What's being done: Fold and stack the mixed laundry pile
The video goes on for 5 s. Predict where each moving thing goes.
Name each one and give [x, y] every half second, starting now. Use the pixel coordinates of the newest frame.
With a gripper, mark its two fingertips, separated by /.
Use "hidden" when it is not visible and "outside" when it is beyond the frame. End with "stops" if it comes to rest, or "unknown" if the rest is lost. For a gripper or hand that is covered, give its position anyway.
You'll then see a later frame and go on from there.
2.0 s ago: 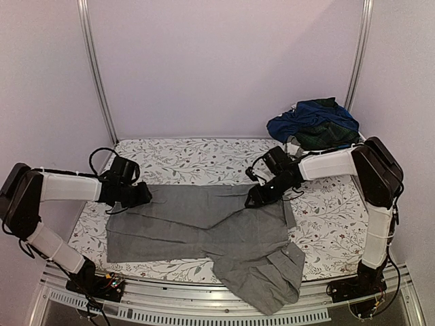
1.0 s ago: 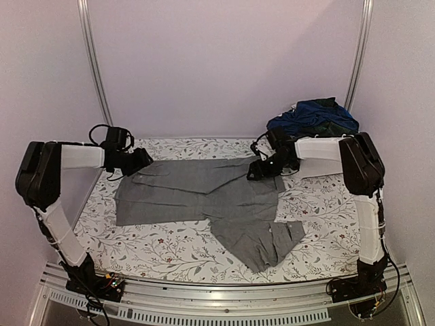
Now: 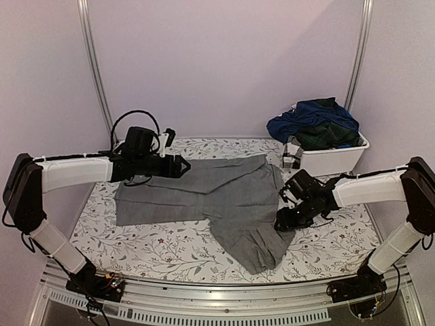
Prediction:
grey long-sleeved shirt: [210, 200] [209, 200] [208, 199] [208, 198] [207, 197] [207, 196] [207, 194] [207, 194] [207, 194] [208, 186] [210, 178]
robot's left gripper: [175, 166]/[190, 167] [172, 165]/[187, 167] [176, 162]/[192, 170] [203, 171]/[209, 195] [216, 184]/[216, 201] [221, 190]/[221, 190] [210, 149]/[210, 149] [203, 153]/[203, 153] [202, 150]/[202, 150] [173, 163]/[179, 139] [115, 218]/[122, 198]
robot's right gripper: [276, 229]/[290, 227] [277, 203]/[278, 203] [264, 180]/[264, 180] [236, 168]/[236, 168] [229, 174]/[229, 174] [224, 169]/[233, 155] [237, 174]/[259, 152] [211, 195]/[236, 166] [216, 179]/[234, 162] [245, 132]/[246, 132] [251, 105]/[252, 104]

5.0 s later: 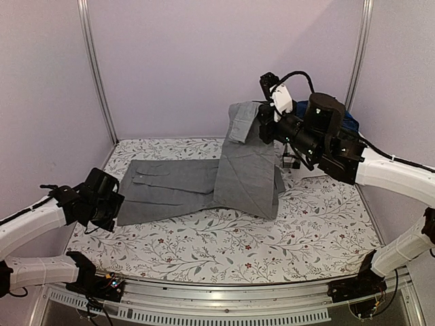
grey long-sleeved shirt: [211, 178] [212, 176] [211, 177] [211, 177] [218, 172] [212, 176] [211, 177] [209, 177] [207, 179] [203, 181] [201, 183]
robot's left gripper: [113, 220]/[120, 201] [113, 232]/[118, 216] [118, 224]/[121, 215] [119, 216]/[119, 216] [120, 195]/[120, 195] [121, 192]/[125, 182] [114, 180]/[126, 159] [120, 175]/[132, 156] [124, 167]/[136, 150] [152, 160]/[162, 147] [174, 171]/[183, 158]
robot's right gripper: [251, 104]/[251, 104] [257, 96]/[258, 96] [254, 102]/[254, 101] [255, 99]/[256, 99] [253, 89]/[253, 89] [238, 103]/[238, 102] [222, 111]/[222, 110] [211, 112]/[212, 110] [205, 120]/[205, 120] [208, 132]/[208, 132] [214, 162]/[214, 162]

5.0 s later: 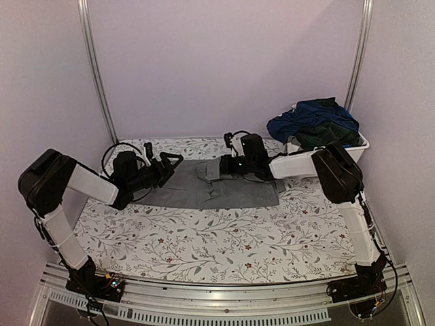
robot's left gripper: [174, 171]/[182, 158] [168, 176]/[180, 163] [167, 179]/[179, 165] [165, 175]/[177, 162] [165, 175]/[177, 162] [166, 175]/[177, 161] [169, 176]/[180, 162] [188, 176]/[194, 168] [194, 181]/[201, 173] [198, 180]/[202, 174] [190, 169]/[190, 169]
robot's right gripper: [215, 164]/[216, 164] [235, 168]/[249, 162] [217, 183]/[227, 169] [216, 194]/[223, 181] [226, 180]/[227, 179] [208, 168]/[208, 168] [201, 180]/[207, 175] [224, 178]/[231, 174] [238, 174]/[245, 170] [244, 185]/[252, 182] [252, 188]/[260, 185]

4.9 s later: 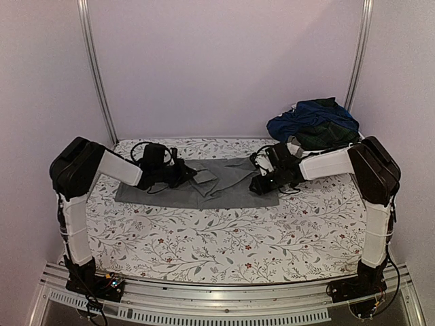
grey long-sleeved shirt: [201, 183] [201, 183] [201, 183] [200, 183] [200, 183] [198, 185] [197, 192] [197, 203] [204, 205] [212, 206] [215, 205]
robot's left gripper: [195, 173]/[195, 173] [155, 167]/[155, 167] [139, 186]/[139, 186] [126, 183]/[138, 180] [143, 169]/[155, 166] [142, 190]/[149, 187] [177, 212]/[186, 211] [167, 184]/[174, 184] [176, 208]/[181, 209] [189, 220]/[197, 221] [185, 197]/[193, 196]
robot's right gripper: [251, 188]/[259, 185] [254, 187]/[262, 184] [255, 188]/[262, 186] [254, 183]/[262, 181] [245, 177]/[254, 175] [242, 180]/[251, 178] [244, 168]/[252, 165] [233, 167]/[242, 163] [233, 188]/[241, 185] [229, 177]/[235, 173] [233, 181]/[241, 177]

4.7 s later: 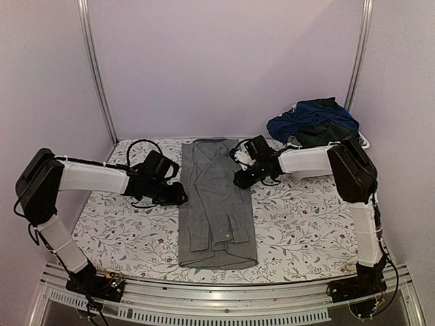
grey long-sleeved shirt: [216, 206] [213, 204] [211, 200] [210, 197] [210, 197] [211, 197] [213, 199] [215, 189] [215, 172] stops
robot's left gripper: [180, 201]/[188, 200] [187, 194]/[194, 194] [181, 183]/[190, 181] [160, 175]/[177, 170] [162, 230]/[174, 227] [169, 240]/[176, 238] [180, 241]/[180, 241] [184, 216]/[184, 216] [186, 169]/[186, 169] [188, 165]/[188, 165] [179, 165]/[187, 158]
robot's right gripper: [235, 182]/[242, 178] [232, 193]/[240, 190] [229, 183]/[236, 181] [242, 180]/[252, 179] [235, 245]/[245, 245] [232, 244]/[239, 245] [245, 248]/[246, 248] [244, 221]/[244, 221] [243, 161]/[244, 161] [242, 162]/[243, 162] [240, 159]/[249, 161]

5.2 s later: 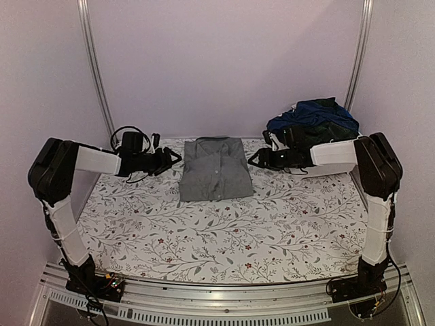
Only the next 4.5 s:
grey long-sleeved shirt: [215, 170] [215, 170] [215, 174] [215, 178] [215, 181] [215, 181] [215, 181] [215, 182] [215, 183] [218, 187]
robot's left gripper: [171, 166]/[181, 159] [179, 183]/[187, 177] [185, 184]/[187, 183] [183, 204]/[183, 204] [181, 207]/[181, 207] [174, 183]/[184, 180] [201, 198]/[205, 196] [191, 203]/[197, 200] [203, 208]/[207, 206] [201, 222]/[205, 221]
robot's right gripper: [249, 162]/[258, 164] [245, 175]/[253, 178] [245, 182]/[248, 184] [250, 205]/[250, 205] [252, 210]/[252, 210] [248, 185]/[256, 187] [219, 196]/[223, 198] [234, 201]/[238, 203] [213, 182]/[216, 184] [216, 207]/[219, 208]

